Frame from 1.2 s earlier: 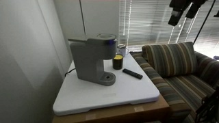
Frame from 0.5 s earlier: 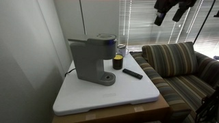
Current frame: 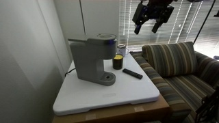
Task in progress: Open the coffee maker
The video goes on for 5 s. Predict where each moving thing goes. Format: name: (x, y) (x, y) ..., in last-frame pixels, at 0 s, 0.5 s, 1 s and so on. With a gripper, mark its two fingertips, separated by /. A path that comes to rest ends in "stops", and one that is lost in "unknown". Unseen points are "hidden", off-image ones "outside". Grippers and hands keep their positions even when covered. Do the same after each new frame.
gray coffee maker lid: (102, 39) (102, 39) (102, 39) (102, 39) (102, 39) (102, 39) (101, 38) (100, 33) (100, 32) stops
gripper: (152, 32)/(137, 33) (146, 41)/(134, 41) (133, 47)/(130, 45) (120, 51)/(120, 51) (117, 48)/(117, 48) (117, 45)/(117, 45) (115, 38)/(115, 38) (111, 26)/(111, 25) (105, 16)/(105, 16) (98, 10)/(98, 10) (93, 7)/(93, 7)

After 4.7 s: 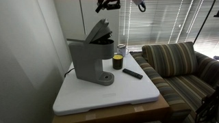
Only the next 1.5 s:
gripper: (97, 11)/(97, 10) (89, 1)/outside outside outside

